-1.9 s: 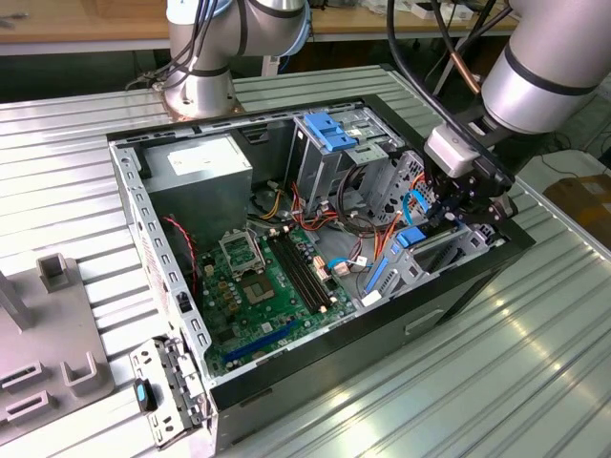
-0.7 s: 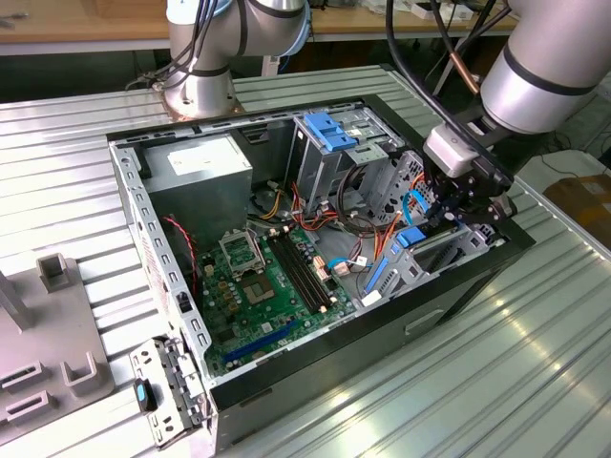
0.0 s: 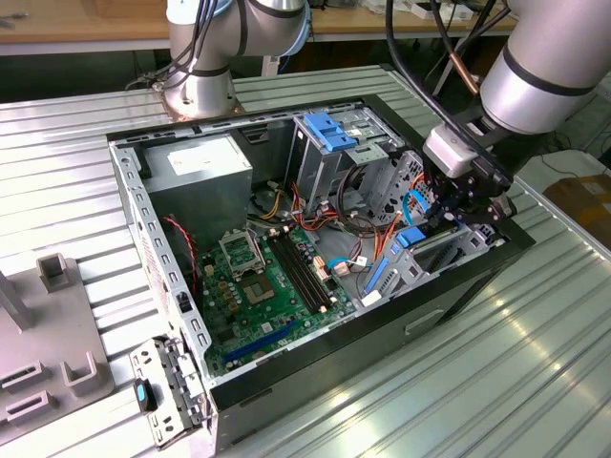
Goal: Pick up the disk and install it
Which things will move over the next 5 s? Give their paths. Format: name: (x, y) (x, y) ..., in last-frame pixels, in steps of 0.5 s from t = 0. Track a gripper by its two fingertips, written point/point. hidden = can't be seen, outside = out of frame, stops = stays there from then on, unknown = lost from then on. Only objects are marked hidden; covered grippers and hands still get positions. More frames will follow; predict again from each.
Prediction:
gripper: (437, 215)/(440, 219) (437, 216)/(440, 219) (436, 217)/(439, 221) (435, 218)/(438, 222) (434, 219)/(438, 222) (434, 219)/(437, 223) (428, 211)/(444, 230) (434, 203)/(450, 221) stops

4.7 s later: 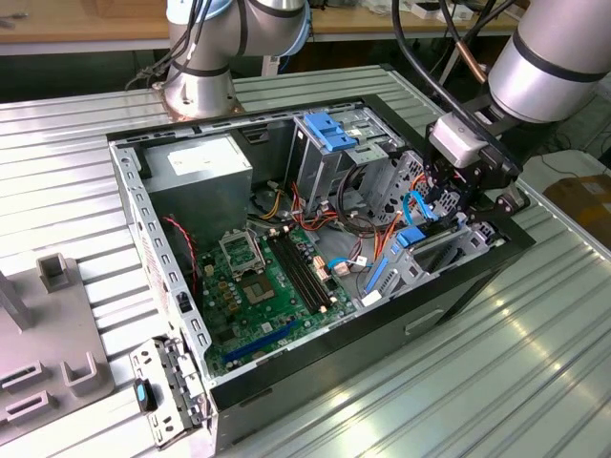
gripper: (435, 201)/(452, 219) (435, 201)/(451, 219) (435, 200)/(451, 219) (432, 196)/(449, 214) (434, 191)/(450, 209) (436, 190)/(453, 208) (437, 188)/(455, 205) (444, 177)/(463, 194) stops

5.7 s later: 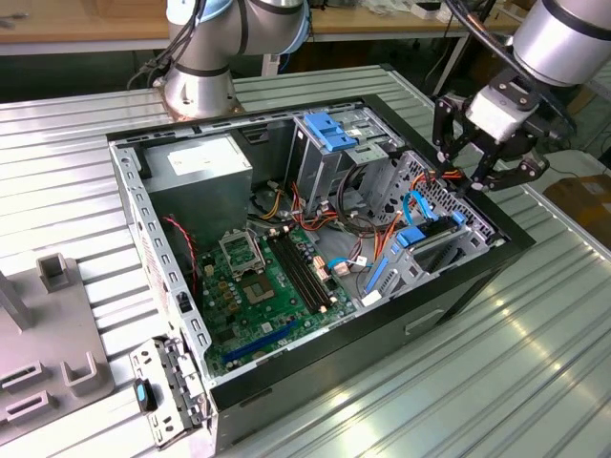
gripper: (444, 175)/(464, 191) (455, 171)/(475, 186) (459, 169)/(479, 184) (459, 169)/(479, 184) (461, 168)/(481, 183) (461, 168)/(481, 183) (461, 168)/(481, 183) (462, 168)/(482, 182) (461, 167)/(482, 181) stops

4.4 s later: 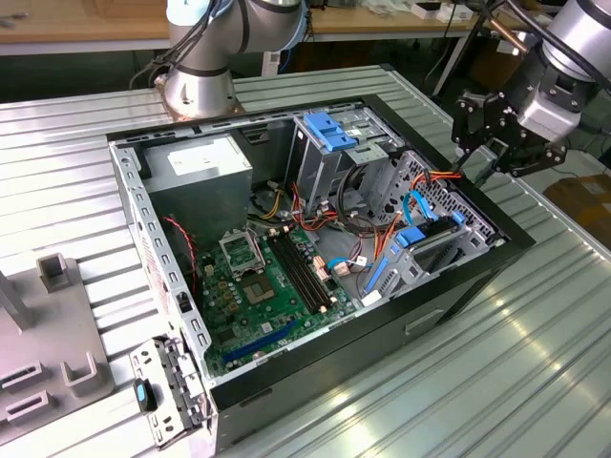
gripper: (459, 167)/(481, 179) (460, 167)/(481, 177) (460, 168)/(481, 176) (462, 168)/(484, 174) (466, 167)/(487, 172) (462, 163)/(483, 168) (459, 162)/(480, 165) (458, 164)/(479, 166) (457, 167)/(478, 169) stops

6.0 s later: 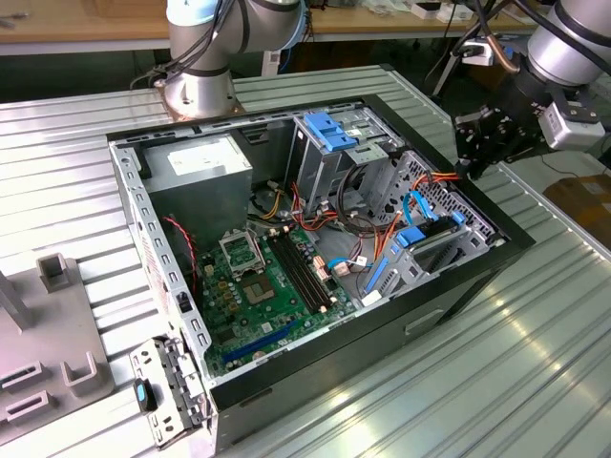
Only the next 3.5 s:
gripper: (463, 171)/(474, 172) (467, 171)/(471, 171) (470, 166)/(474, 167) (470, 165)/(474, 165) (459, 169)/(463, 169) (456, 170)/(461, 170) (458, 171)/(463, 172) (460, 172)/(465, 173)

